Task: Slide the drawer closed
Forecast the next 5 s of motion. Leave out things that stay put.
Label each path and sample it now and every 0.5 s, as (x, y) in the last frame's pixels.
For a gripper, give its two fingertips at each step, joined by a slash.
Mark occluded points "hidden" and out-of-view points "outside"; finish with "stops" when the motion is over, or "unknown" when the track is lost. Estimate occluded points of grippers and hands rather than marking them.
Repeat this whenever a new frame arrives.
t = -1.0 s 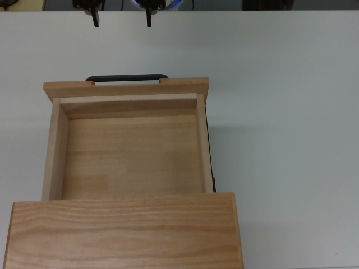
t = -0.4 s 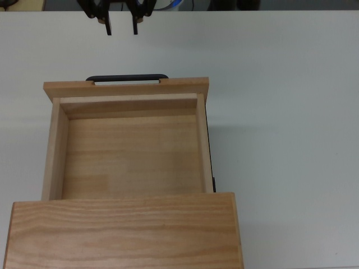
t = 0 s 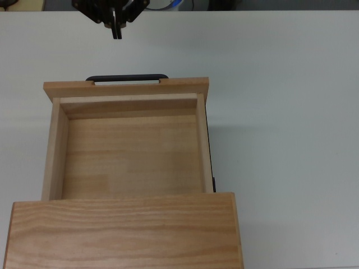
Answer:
wooden drawer with black handle: (128, 147) (128, 147) (128, 155) (128, 191) (128, 236) (128, 259) stops
gripper: (116, 37)/(121, 37) (122, 60)/(123, 60) (121, 82)/(122, 82) (121, 120)/(121, 120) (126, 179)/(127, 179) (125, 201)/(126, 201) (126, 157)/(127, 157) (129, 87)/(130, 87) (130, 59)/(138, 59) (116, 47)/(150, 45) (110, 44)/(155, 42)

